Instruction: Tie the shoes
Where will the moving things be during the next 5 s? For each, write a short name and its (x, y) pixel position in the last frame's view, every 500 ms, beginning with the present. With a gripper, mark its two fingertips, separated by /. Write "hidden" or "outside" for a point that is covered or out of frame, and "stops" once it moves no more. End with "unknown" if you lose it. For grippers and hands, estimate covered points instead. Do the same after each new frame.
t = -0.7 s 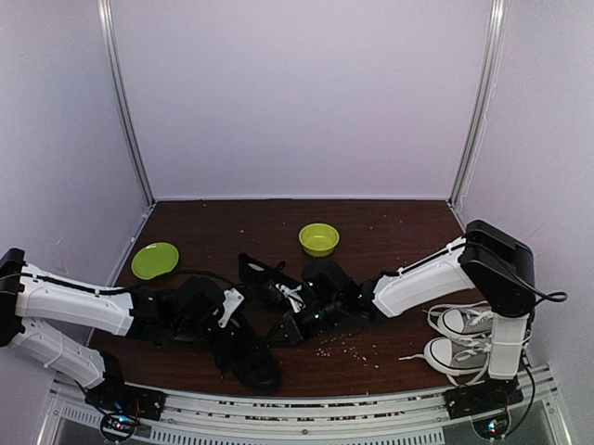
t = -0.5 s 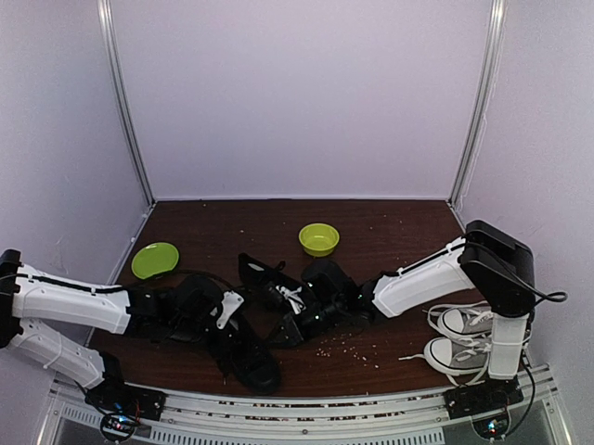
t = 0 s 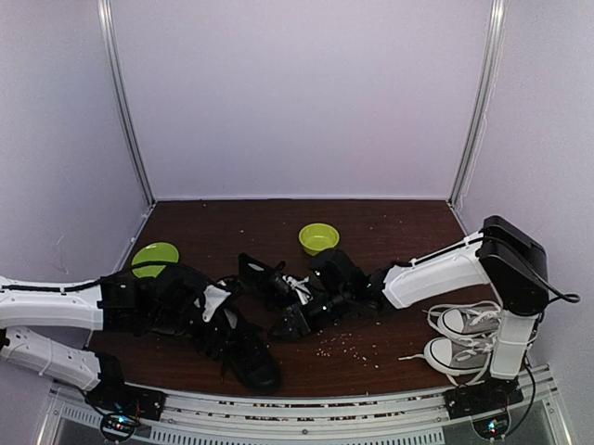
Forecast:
left gripper: (233, 348)/(226, 353) (218, 337)/(211, 344) (217, 346)/(210, 354) (222, 358)/(215, 367) (218, 350)/(214, 355) (217, 343)/(213, 348) (216, 339)/(211, 344) (221, 341)/(217, 347) stops
right gripper: (267, 334)/(272, 339) (262, 319)/(267, 324) (254, 322)/(262, 329) (248, 331)/(259, 338) (254, 327)/(261, 332) (258, 337)/(264, 342) (260, 344)/(266, 350) stops

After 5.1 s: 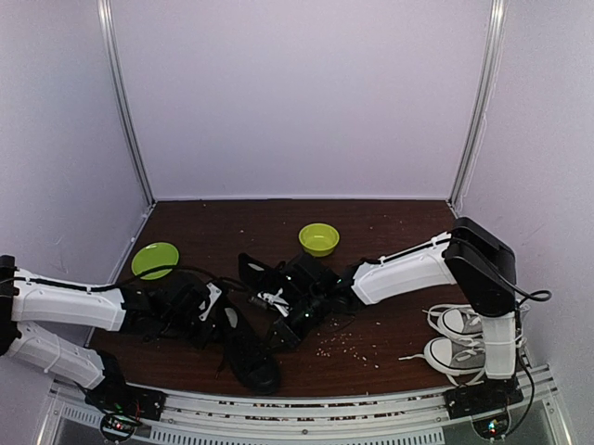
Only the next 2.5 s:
left gripper: (223, 338)/(217, 344) (223, 335)/(217, 341) (209, 330)/(202, 339) (205, 329)/(198, 340) (207, 331)/(200, 342) (209, 332)/(202, 343)
right gripper: (263, 347)/(268, 352) (264, 329)/(269, 333) (273, 346)/(278, 351) (277, 358)/(283, 362) (277, 361)/(283, 366) (278, 363)/(284, 368)

